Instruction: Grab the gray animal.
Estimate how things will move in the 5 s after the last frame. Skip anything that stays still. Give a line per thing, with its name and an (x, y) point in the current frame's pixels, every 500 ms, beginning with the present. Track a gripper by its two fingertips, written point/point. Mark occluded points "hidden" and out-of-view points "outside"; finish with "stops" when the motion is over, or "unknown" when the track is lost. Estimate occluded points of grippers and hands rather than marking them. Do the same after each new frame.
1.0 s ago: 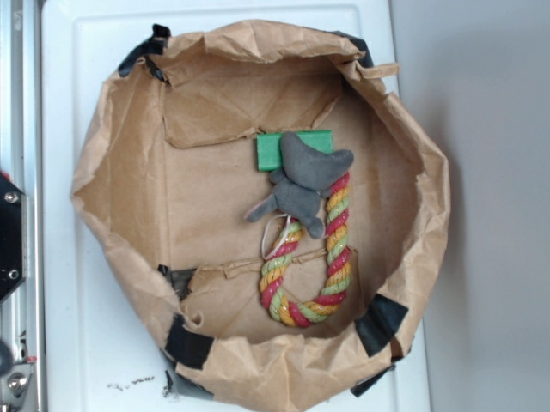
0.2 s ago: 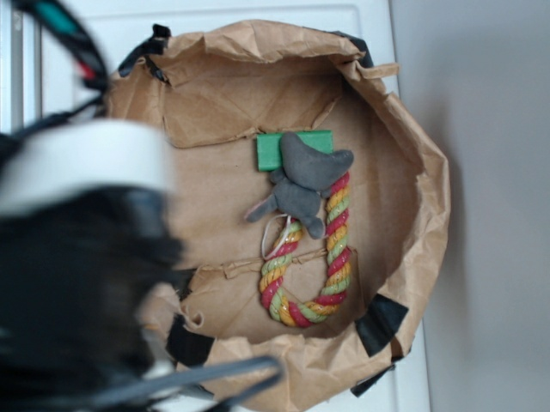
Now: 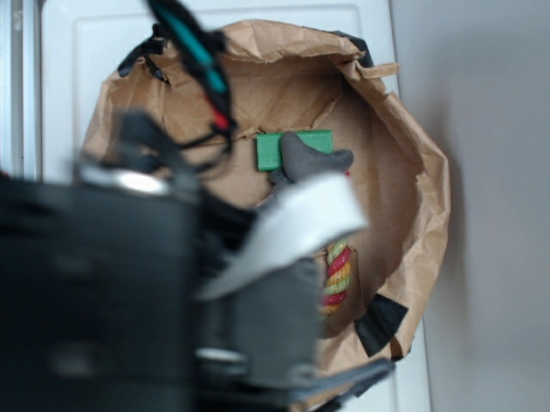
gray plush animal: (302, 181) (302, 181) hidden hidden (302, 181) hidden hidden hidden hidden hidden (316, 221)
black robot gripper: (176, 253)/(253, 339) (221, 239)/(300, 332) (262, 202)/(333, 288) (277, 192)/(342, 268) (297, 210)/(352, 275) (293, 210)/(349, 278) (279, 193)/(348, 279) (265, 151)/(338, 228) (279, 154)/(342, 219) (291, 175)/(338, 232) (284, 167)/(342, 236)

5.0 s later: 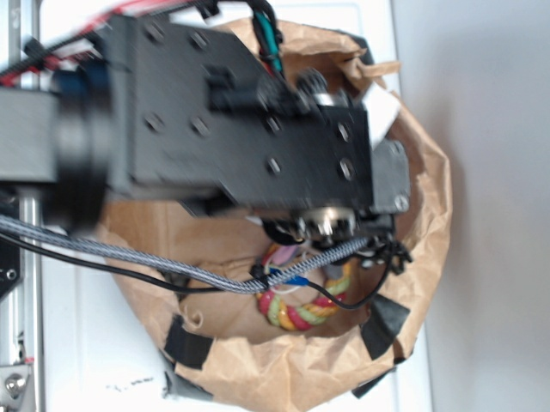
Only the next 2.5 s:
gray plush animal: (316, 221) (316, 221) (328, 209) (307, 220) (286, 230) (265, 240)
black robot gripper: (284, 167)/(342, 236) (278, 153)/(343, 224) (308, 154)/(354, 199) (295, 172)/(338, 212) (283, 189)/(322, 225) (271, 207)/(306, 238)

